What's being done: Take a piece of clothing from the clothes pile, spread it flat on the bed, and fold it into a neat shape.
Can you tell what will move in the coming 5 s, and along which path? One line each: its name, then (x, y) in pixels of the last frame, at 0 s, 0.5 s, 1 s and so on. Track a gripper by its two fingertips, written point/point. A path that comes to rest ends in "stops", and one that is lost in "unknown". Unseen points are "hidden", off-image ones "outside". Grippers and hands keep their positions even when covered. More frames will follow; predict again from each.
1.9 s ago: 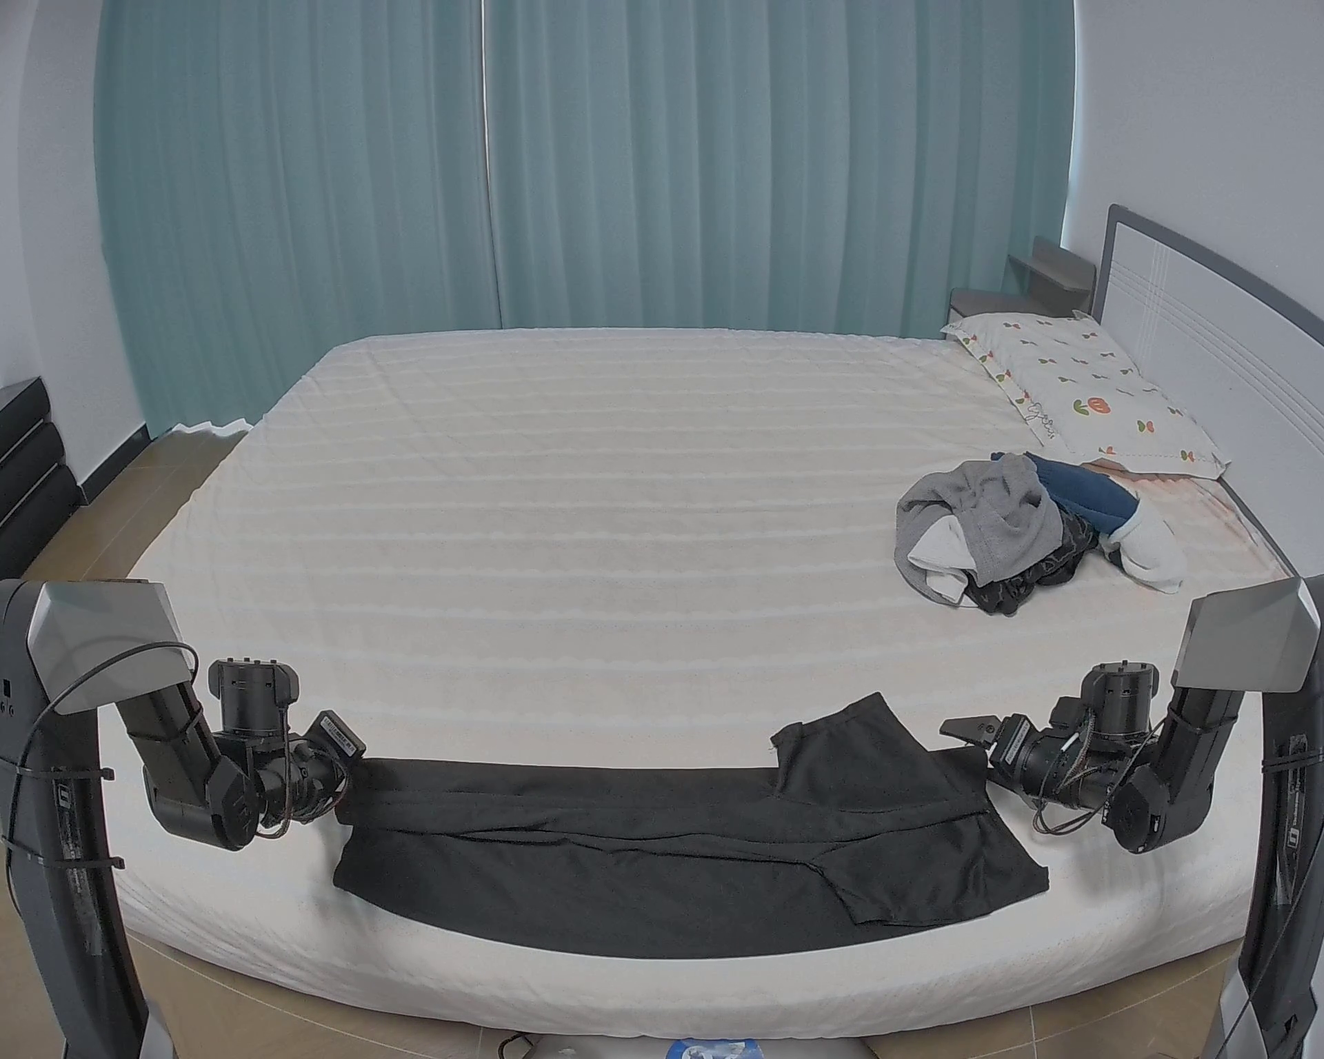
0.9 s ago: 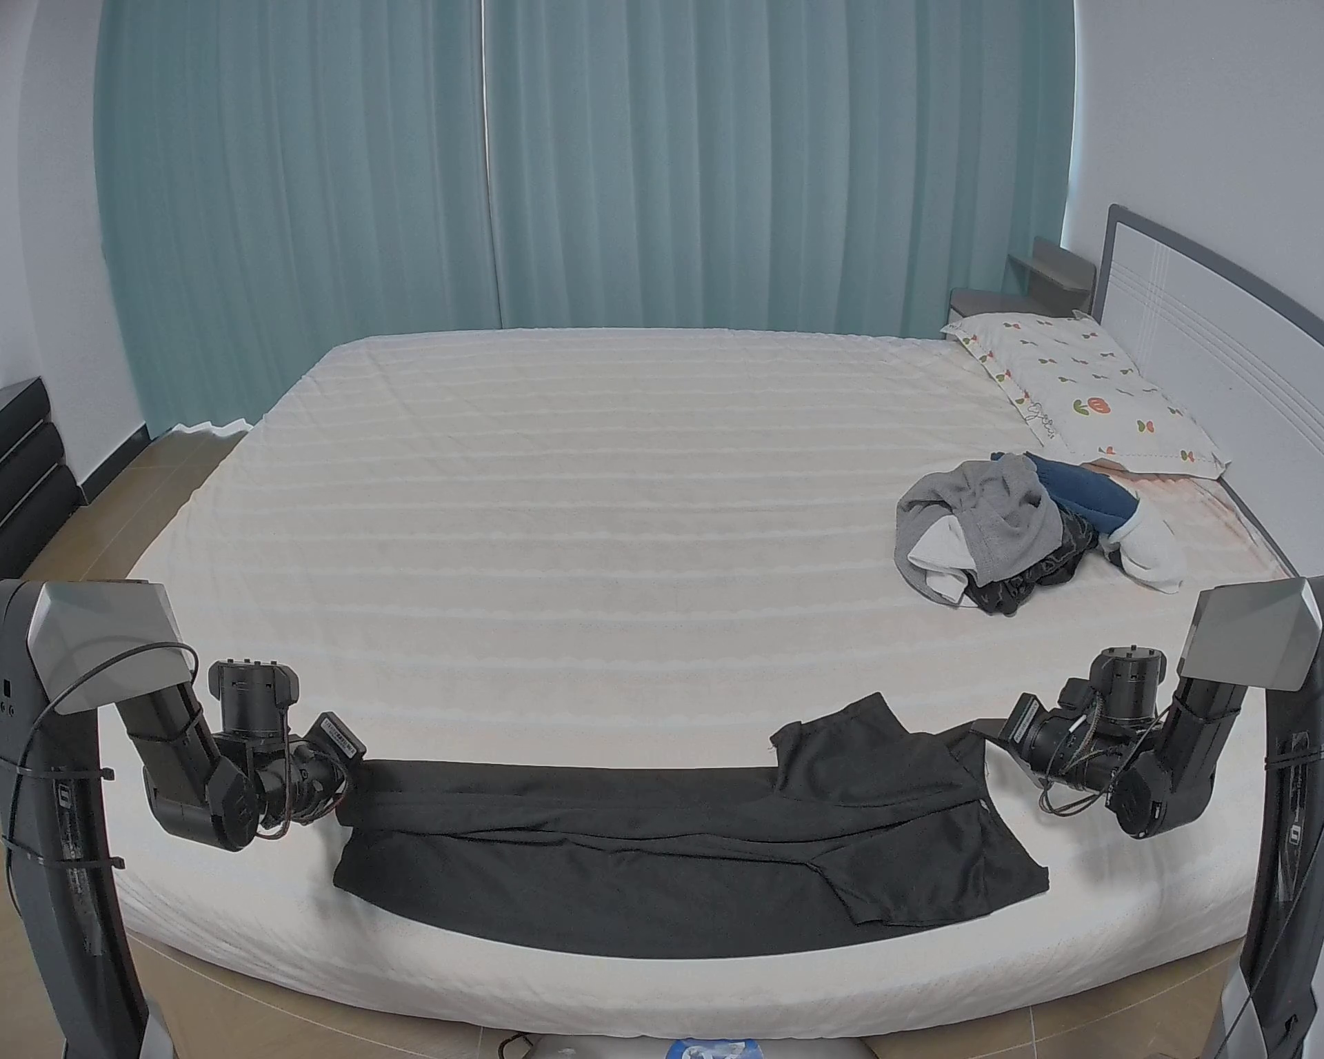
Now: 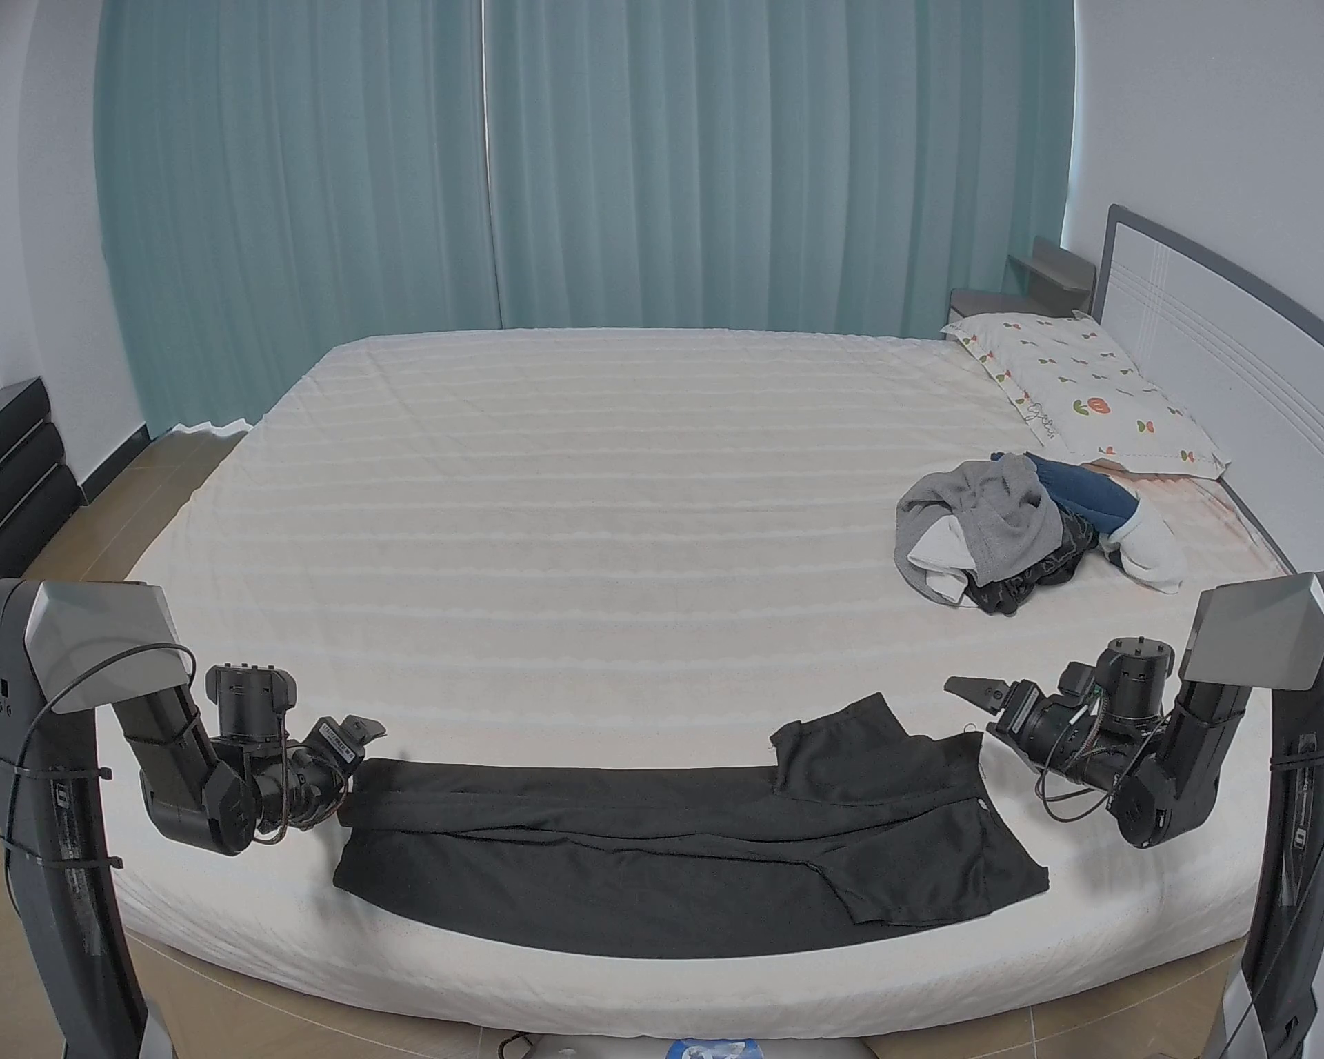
robot's left gripper: (334, 790)/(380, 729) (332, 789)/(377, 727) (332, 789)/(377, 727) (332, 788)/(377, 726) (331, 787)/(377, 725) (310, 772)/(353, 708) (303, 767)/(346, 699) (304, 767)/(347, 699) (302, 777)/(350, 714) (333, 820)/(393, 767) (328, 821)/(391, 770)
robot's right gripper: (954, 674)/(993, 717) (901, 699)/(953, 731) (881, 723)/(923, 740) (932, 740)/(935, 742) (947, 776)/(952, 778) (937, 730)/(989, 776) (888, 761)/(947, 820) (874, 747)/(933, 802) (912, 771)/(916, 774) (915, 752)/(919, 755) (914, 754)/(917, 757)

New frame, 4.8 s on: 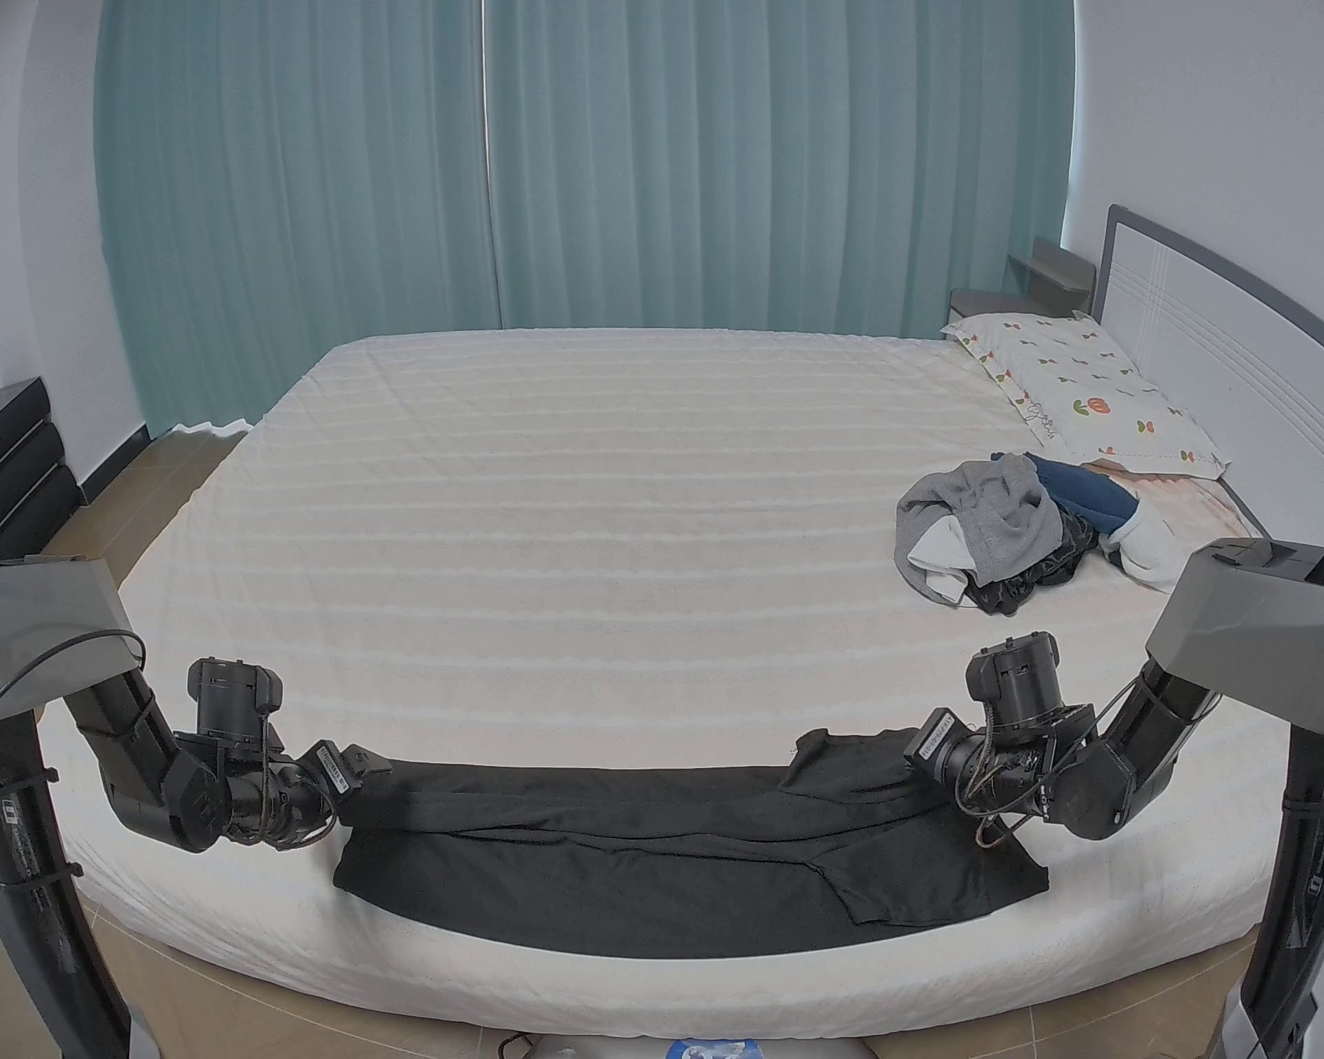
black T-shirt: (699, 848) (699, 848) (699, 848) (690, 824) (685, 812) (693, 841) stops
robot's left gripper: (325, 817)/(388, 766) (339, 813)/(392, 765) (352, 794)/(356, 791) (342, 701)/(345, 696) (338, 687)/(341, 683) (357, 787)/(361, 784) (356, 813)/(367, 807) (312, 789)/(379, 748) (349, 756)/(402, 699) (368, 761)/(400, 731) (366, 736)/(369, 733)
robot's right gripper: (915, 752)/(918, 755) (913, 755)/(916, 758) (915, 756)/(918, 759) (912, 695)/(915, 699) (923, 686)/(926, 689) (930, 778)/(934, 780) (921, 798)/(940, 806) (925, 724)/(984, 764) (947, 676)/(983, 735) (952, 684)/(985, 741) (951, 696)/(984, 751)

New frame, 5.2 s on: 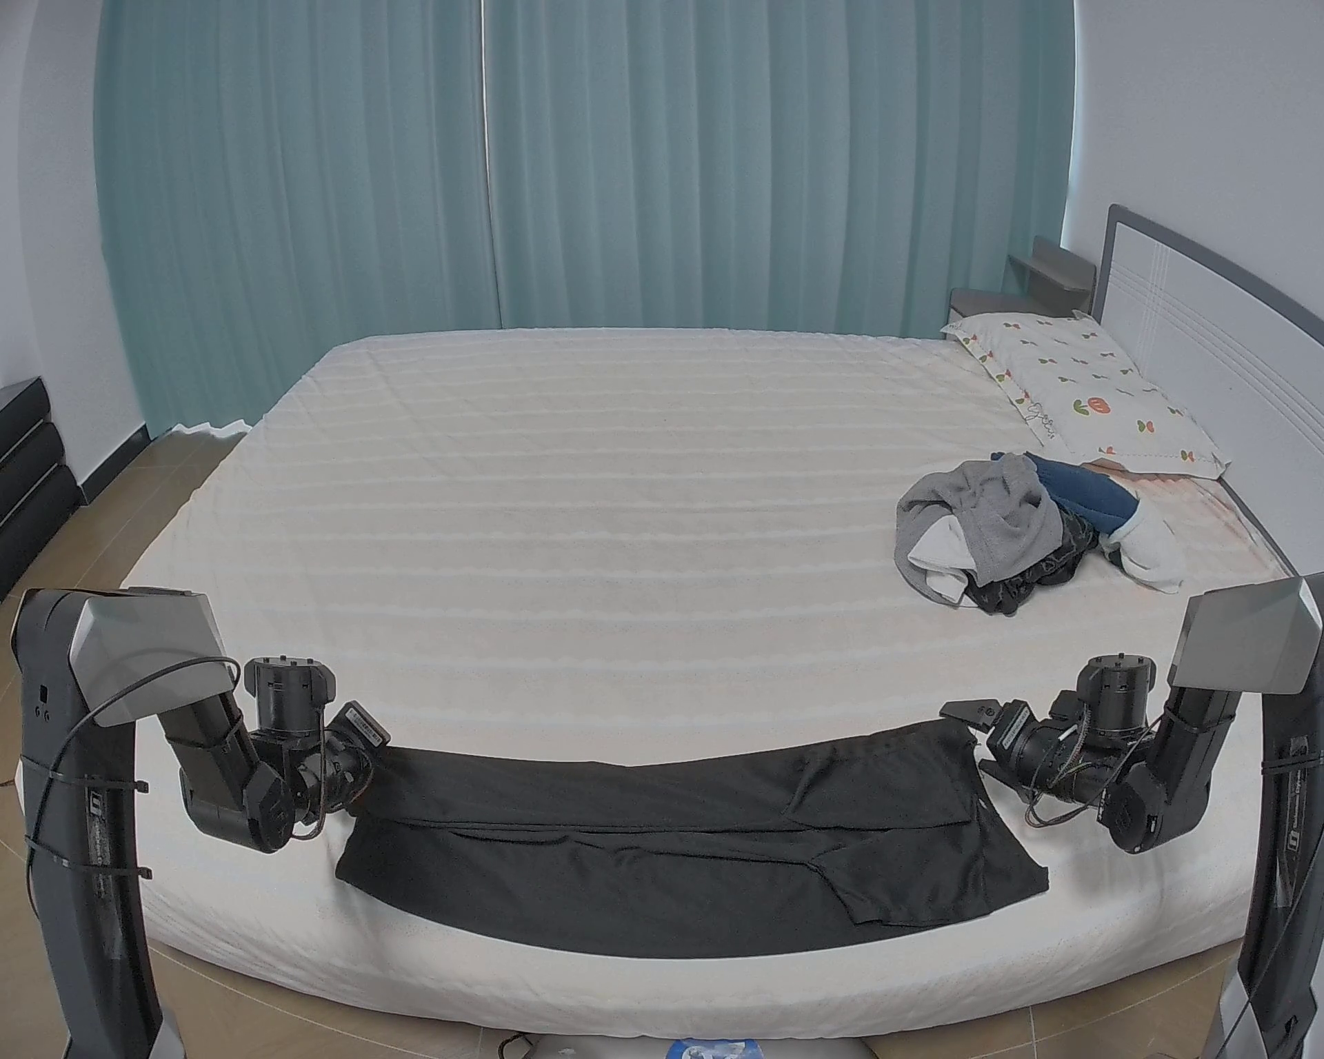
black T-shirt: (693, 844) (693, 844) (693, 844) (693, 844) (693, 840) (693, 823) stops
robot's left gripper: (366, 739)/(369, 736) (367, 742)/(370, 738) (367, 744)/(370, 740) (340, 774)/(388, 715) (326, 768)/(372, 704) (330, 831)/(381, 770) (348, 844)/(408, 794) (347, 852)/(351, 849) (338, 871)/(343, 868) (332, 866)/(336, 864) (332, 860)/(336, 857)
robot's right gripper: (947, 701)/(983, 754) (935, 702)/(974, 748) (960, 724)/(962, 727) (955, 701)/(995, 751) (985, 690)/(1023, 742) (988, 733)/(1021, 788) (981, 758)/(1015, 812) (980, 763)/(1015, 817) (980, 764)/(1015, 818) (984, 771)/(1021, 825) (1001, 780)/(1042, 826)

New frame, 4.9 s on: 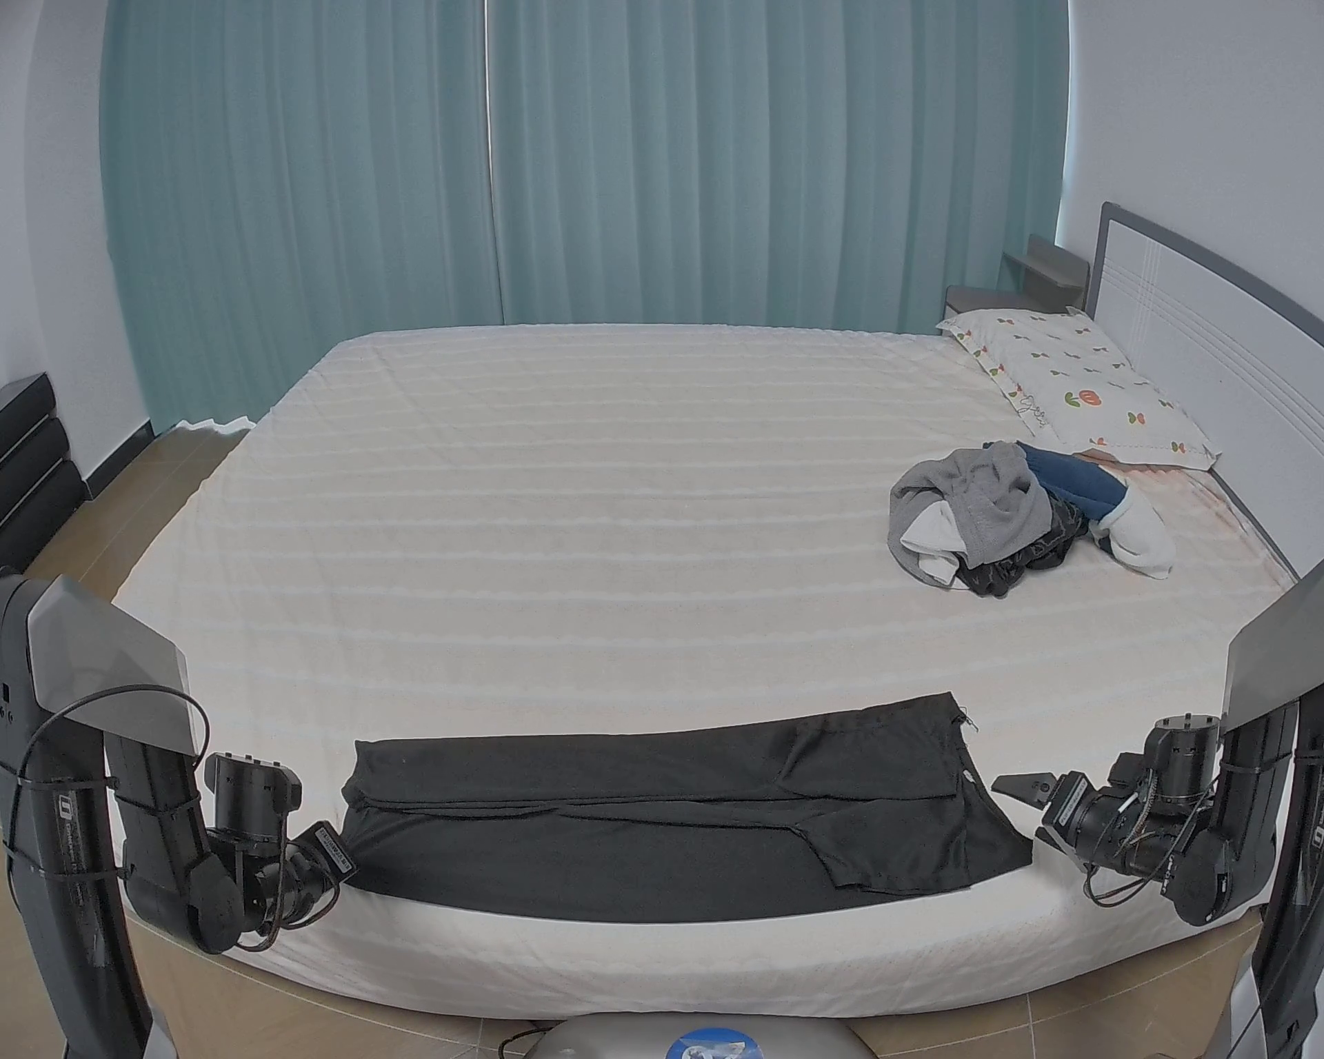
robot's left gripper: (330, 861)/(334, 858) (331, 857)/(335, 854) (332, 856)/(336, 853) (323, 853)/(327, 850) (294, 872)/(358, 829) (288, 818)/(346, 768) (326, 780)/(388, 737) (341, 797)/(410, 771) (351, 808)/(420, 785) (371, 782)/(376, 781) (339, 768)/(344, 766)
robot's right gripper: (1000, 775)/(1041, 822) (991, 813)/(1039, 851) (1010, 856)/(1016, 860) (1018, 872)/(1021, 873) (1003, 842)/(1059, 865) (1026, 767)/(1058, 819) (1018, 765)/(1046, 822) stops

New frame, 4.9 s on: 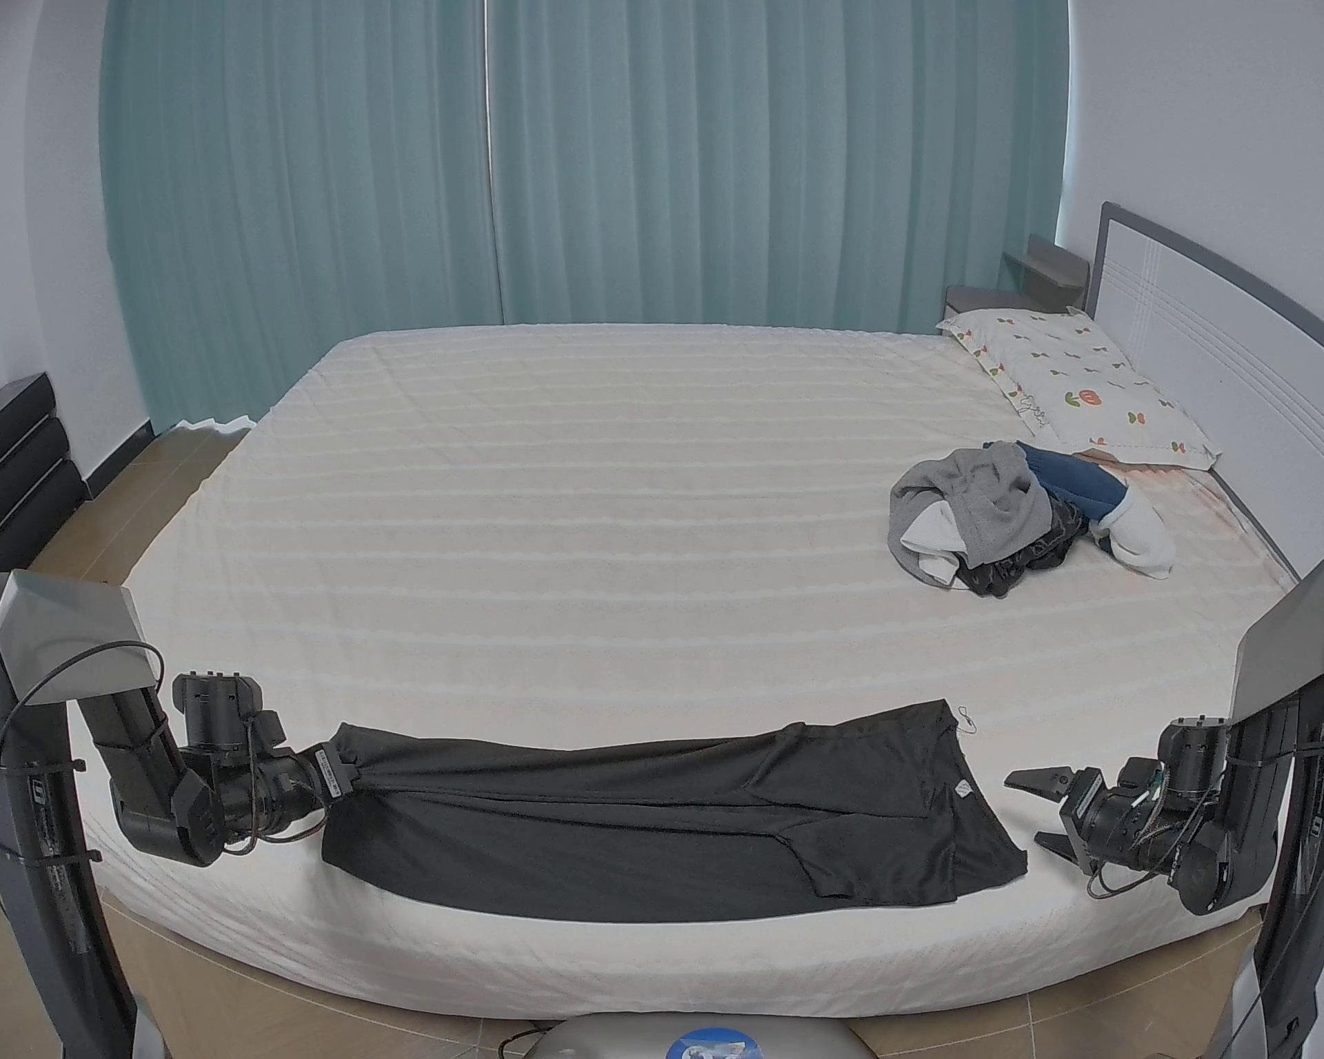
black T-shirt: (676, 821) (667, 820) (660, 814) (655, 801) (642, 790) (594, 789) (554, 789) (539, 797) (527, 803) stops
robot's left gripper: (346, 772)/(352, 769) (329, 759)/(334, 756) (330, 760)/(335, 757) (349, 734)/(353, 730) (381, 729)/(386, 725) (447, 705)/(454, 701) (534, 691)/(542, 688) (608, 693)/(616, 689) (582, 734)/(671, 676) (481, 755)/(546, 677) (405, 768)/(437, 676)

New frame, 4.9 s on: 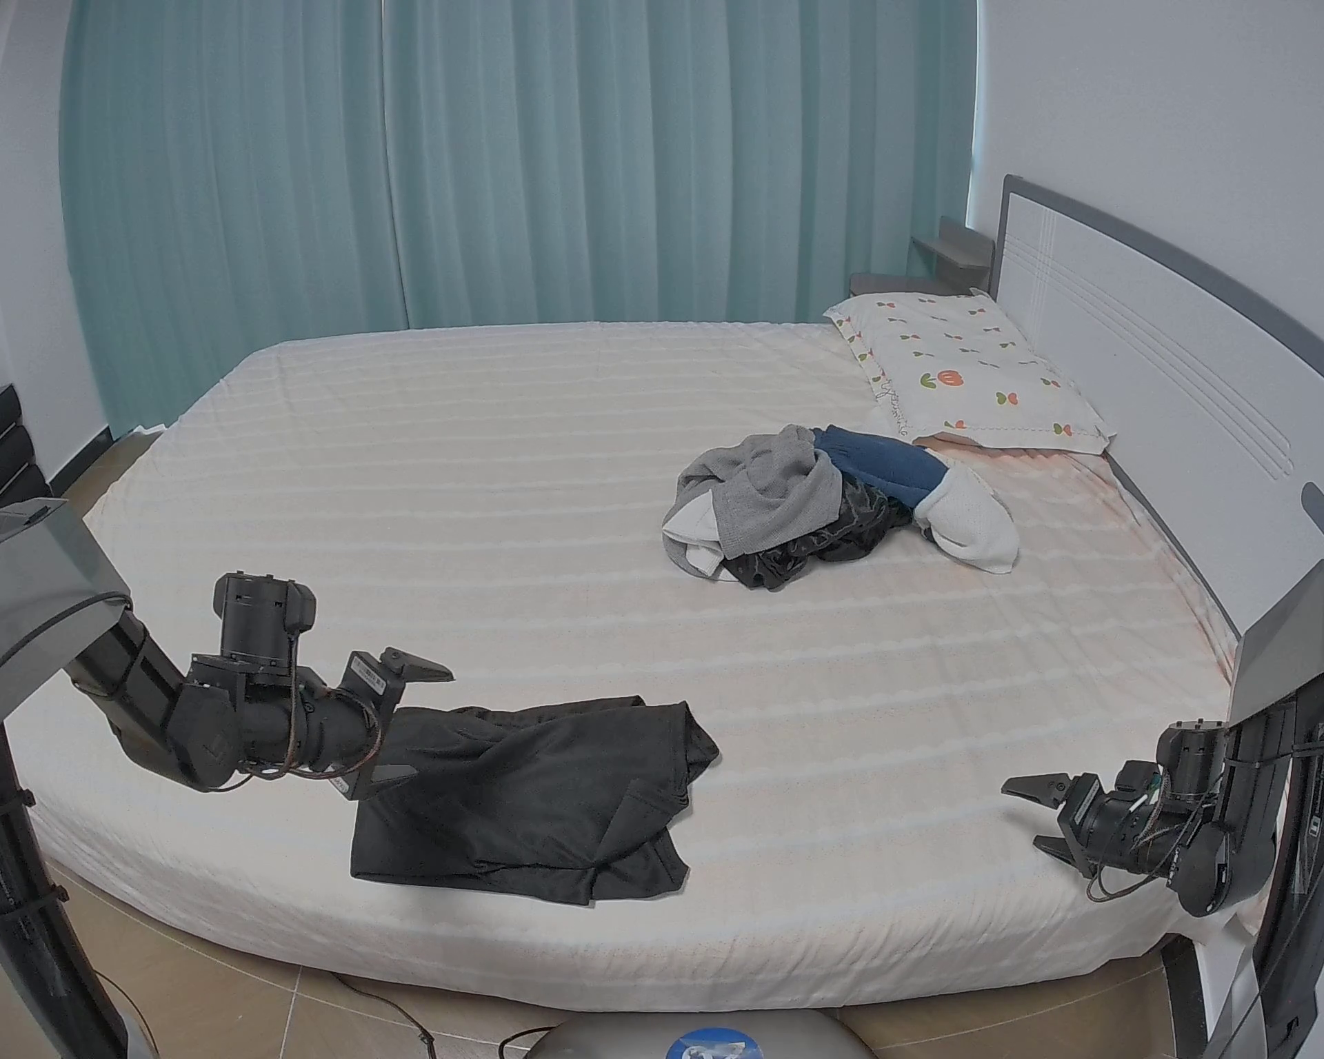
black T-shirt: (527, 803) (527, 803) (601, 803) (675, 803) (749, 803) (770, 806) (792, 809) (806, 811) (809, 811) (810, 817) (815, 840)
robot's left gripper: (414, 766)/(450, 675) (398, 770)/(429, 678) (389, 765)/(419, 674) (390, 768)/(419, 677) (391, 768)/(420, 677) (394, 774)/(426, 686) stops
robot's right gripper: (1009, 778)/(1039, 831) (1009, 778)/(1039, 831) (1008, 777)/(1038, 829) (1002, 768)/(1034, 819) (936, 760)/(987, 801) (905, 747)/(975, 770) (942, 769)/(968, 775) (974, 809)/(978, 809) (961, 809)/(1028, 808) (947, 703)/(997, 744) (920, 701)/(964, 744)

